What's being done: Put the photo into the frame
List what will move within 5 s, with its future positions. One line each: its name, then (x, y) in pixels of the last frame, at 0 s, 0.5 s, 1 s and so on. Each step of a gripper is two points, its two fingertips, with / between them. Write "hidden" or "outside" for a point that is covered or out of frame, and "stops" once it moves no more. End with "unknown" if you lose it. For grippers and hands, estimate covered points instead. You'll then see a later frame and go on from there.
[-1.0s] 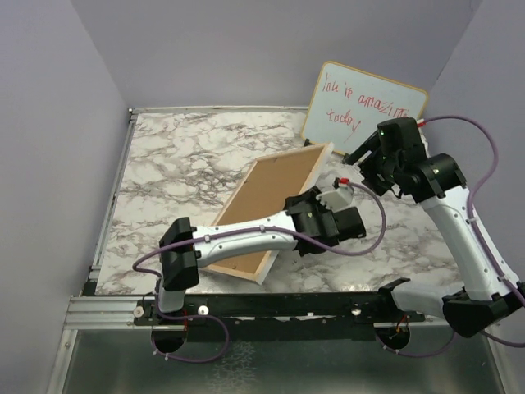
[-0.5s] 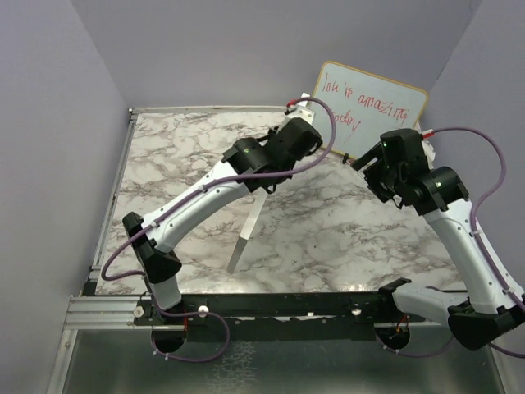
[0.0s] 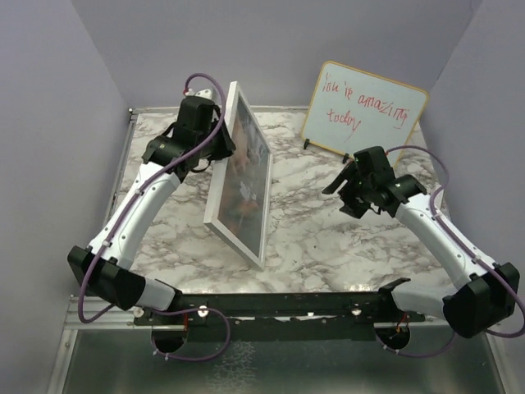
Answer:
white picture frame with photo: (243, 178) (246, 186) (255, 194) (255, 202) (255, 208) stops
robot's left gripper: (230, 148)/(235, 147) (219, 165)/(223, 163) (222, 177)/(225, 174) (219, 188)/(225, 184) (213, 206)/(224, 198) (203, 208)/(220, 198) (197, 212)/(212, 204) (203, 221)/(209, 217) (194, 223)/(212, 210) (185, 158)/(207, 150) (195, 157)/(216, 152)
robot's right gripper: (325, 191)/(341, 208) (299, 198)/(316, 211) (295, 203)/(312, 214) (292, 202)/(308, 213) (291, 203)/(307, 213) (291, 204)/(307, 213) (293, 202)/(306, 209) (289, 191)/(300, 196) (289, 164)/(304, 171) (311, 205)/(330, 218) (314, 225)/(333, 238)

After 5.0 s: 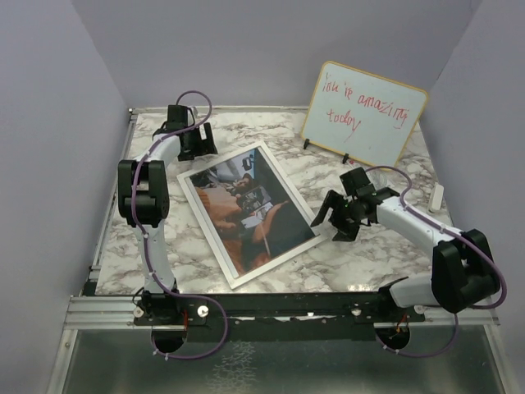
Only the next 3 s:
robot's left gripper: (195, 157)/(216, 152) (198, 162)/(218, 157) (192, 171)/(212, 166) (189, 199)/(207, 191) (180, 211)/(203, 202) (152, 168)/(180, 156) (121, 146)/(153, 129)
robot's right gripper: (313, 224)/(333, 238) (305, 233)/(323, 245) (305, 215)/(324, 227) (313, 189)/(332, 199) (316, 173)/(335, 182) (363, 155)/(386, 168) (426, 149)/(453, 172)

